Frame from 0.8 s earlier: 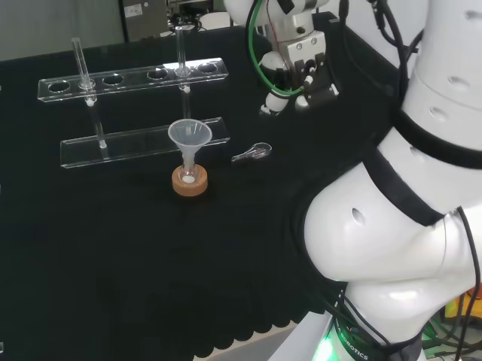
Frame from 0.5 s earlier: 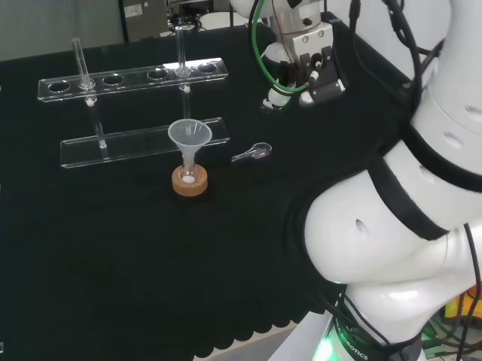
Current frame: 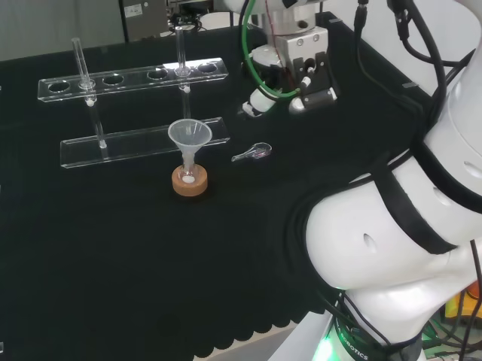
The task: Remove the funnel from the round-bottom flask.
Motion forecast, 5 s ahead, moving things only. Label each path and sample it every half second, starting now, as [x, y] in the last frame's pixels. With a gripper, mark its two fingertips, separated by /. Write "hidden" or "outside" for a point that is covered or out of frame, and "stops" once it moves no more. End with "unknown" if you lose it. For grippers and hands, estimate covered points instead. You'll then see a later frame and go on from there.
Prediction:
robot gripper: [240, 113]/[249, 118] [212, 123]/[220, 129] [200, 132]/[208, 138] [188, 141]/[196, 147] [181, 149]/[189, 155] [181, 155]/[189, 161] [180, 158]/[189, 164] stops

